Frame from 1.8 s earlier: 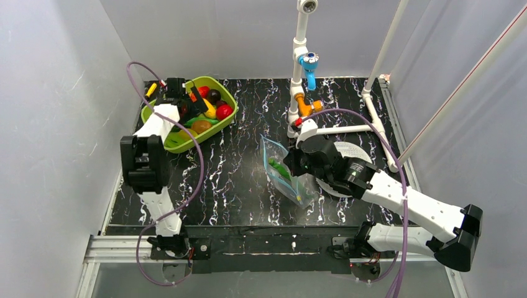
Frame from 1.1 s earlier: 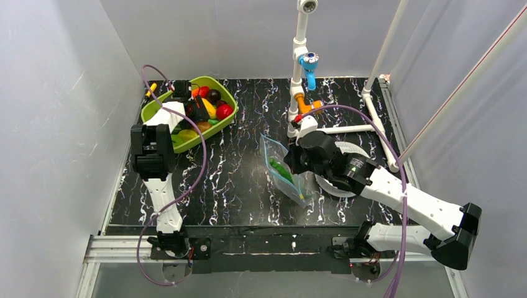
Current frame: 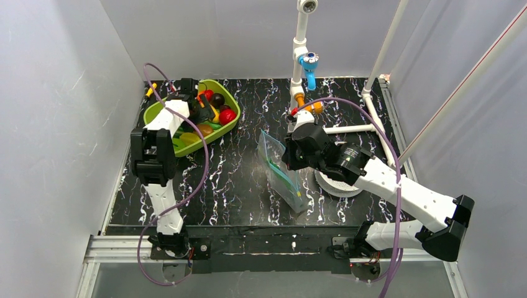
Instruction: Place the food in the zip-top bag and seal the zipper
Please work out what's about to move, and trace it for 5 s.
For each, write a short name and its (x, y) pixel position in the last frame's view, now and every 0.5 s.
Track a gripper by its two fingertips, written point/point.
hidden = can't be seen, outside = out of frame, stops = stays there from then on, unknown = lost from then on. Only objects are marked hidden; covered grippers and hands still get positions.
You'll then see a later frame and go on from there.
robot's left gripper: (193, 129)/(210, 120) (197, 133)/(210, 124) (189, 121)/(203, 114) (184, 116)/(199, 110) (185, 117)/(196, 113) (189, 123)/(208, 116) (199, 123)/(219, 119) (200, 128)/(220, 129) (202, 136)/(220, 137) (203, 135)/(218, 136) (197, 118)/(213, 118)

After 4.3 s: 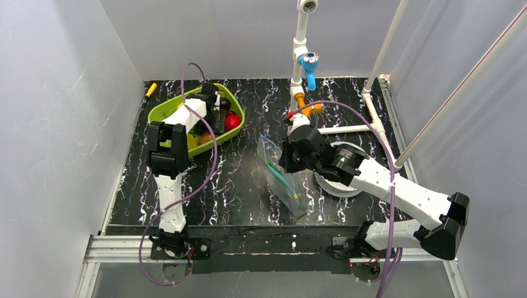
clear zip-top bag: (282, 175) (280, 176) (279, 176) (271, 180) (269, 181) (275, 177) stops
brown kiwi: (207, 137) (200, 123) (217, 122) (247, 133) (257, 146) (252, 165) (259, 171) (285, 201) stops
green chili pepper: (278, 175) (278, 175) (275, 175) (268, 179) (266, 183) (268, 176) (268, 177) (268, 175) (264, 173) stops
robot's left gripper: (204, 136)/(218, 137) (203, 131)/(217, 132) (195, 114)/(211, 114) (217, 104)/(230, 107) (258, 122)/(263, 129) (259, 140)/(262, 148) (264, 154)/(269, 159) (260, 157)/(267, 164) (256, 152)/(267, 162) (212, 146)/(236, 152) (174, 133)/(204, 129)
robot's right gripper: (280, 162)/(280, 162) (279, 163)/(279, 163) (278, 163)/(278, 163) (272, 163)/(272, 163) (266, 165)/(266, 165) (267, 162)/(267, 162) (266, 162)/(266, 162) (267, 161)/(267, 161) stops

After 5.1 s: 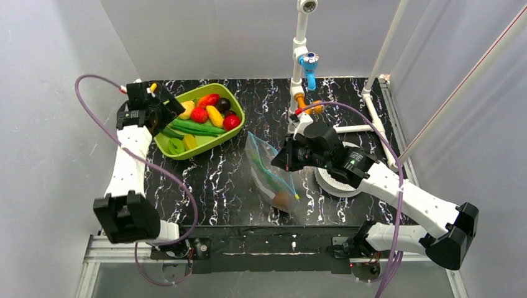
brown kiwi: (282, 201) (282, 203) (285, 205) (285, 206) (285, 206) (285, 206) (286, 207) stops
yellow starfruit: (189, 142) (189, 142) (191, 140) (194, 138) (196, 127) (214, 114) (251, 121) (268, 146) (271, 164) (275, 182) (273, 191)
robot's left gripper: (164, 126)/(183, 109) (182, 143)/(192, 130) (190, 149)/(200, 137) (194, 148)/(204, 138) (196, 129)/(204, 120) (222, 108)/(225, 102) (270, 137)/(274, 144) (270, 156)/(279, 158) (257, 168)/(271, 170) (249, 159)/(268, 164) (205, 153)/(232, 158)

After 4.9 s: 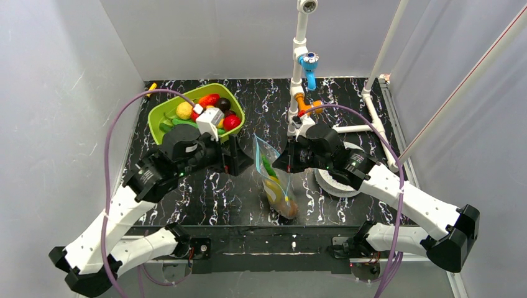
green starfruit: hidden hidden (173, 142) (173, 143) (174, 142) (177, 138) (184, 127) (203, 113) (240, 119) (258, 140) (265, 163)
robot's left gripper: (231, 154)/(254, 160) (183, 147)/(211, 146) (170, 134)/(193, 128) (161, 144)/(183, 134) (166, 148)/(183, 139) (176, 149)/(187, 143) (182, 133)/(194, 126) (211, 121)/(220, 116) (258, 135)/(260, 140) (261, 169)/(267, 168) (260, 175)/(274, 169)

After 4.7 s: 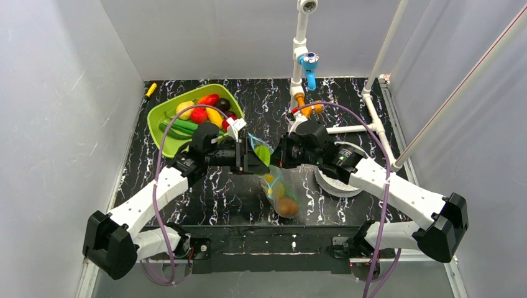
brown kiwi: (287, 207) (286, 207) (286, 207) (285, 207) (283, 206) (277, 206) (268, 205) (268, 201) (285, 199) (290, 199) (290, 200)
green starfruit: (262, 157) (267, 167) (272, 177) (277, 187) (279, 193) (276, 193) (273, 192) (274, 189) (285, 186) stops
green chili pepper: (266, 165) (266, 165) (266, 165) (266, 164) (266, 164) (265, 163) (264, 162) (272, 155) (275, 158) stops
robot's left gripper: (263, 171)/(269, 170) (259, 175)/(274, 169) (253, 175)/(271, 167) (245, 176)/(257, 172) (257, 178)/(263, 176) (258, 169)/(258, 169) (265, 170)/(266, 169) (256, 164)/(272, 160) (213, 151)/(239, 152) (203, 143)/(226, 135) (207, 144)/(228, 135)
robot's right gripper: (267, 160)/(267, 160) (266, 162)/(266, 162) (268, 162)/(268, 162) (270, 162)/(270, 162) (269, 164)/(269, 164) (284, 159)/(284, 159) (285, 160)/(285, 160) (288, 155)/(288, 155) (287, 155)/(287, 155) (283, 159)/(283, 159) (280, 162)/(280, 162)

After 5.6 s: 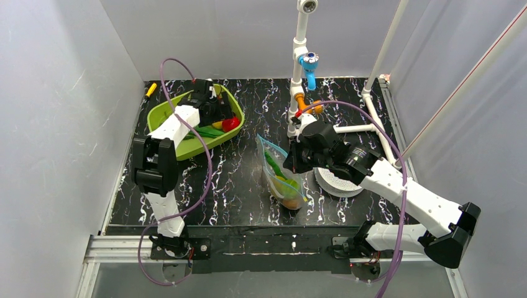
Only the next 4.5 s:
red apple: (231, 123) (227, 126) (224, 120) (237, 122) (259, 150) (264, 160) (272, 172) (275, 177) stops
robot's left gripper: (211, 123)/(231, 117) (221, 131)/(238, 125) (218, 123)/(234, 118) (242, 127)/(252, 122) (268, 144)/(273, 150) (264, 154)/(276, 157) (262, 147)/(276, 153) (233, 124)/(255, 138) (184, 133)/(213, 133) (169, 140)/(189, 126)
robot's right gripper: (284, 164)/(284, 164) (285, 163)/(285, 163) (284, 161)/(284, 161) (280, 161)/(280, 161) (276, 161)/(276, 161) stops

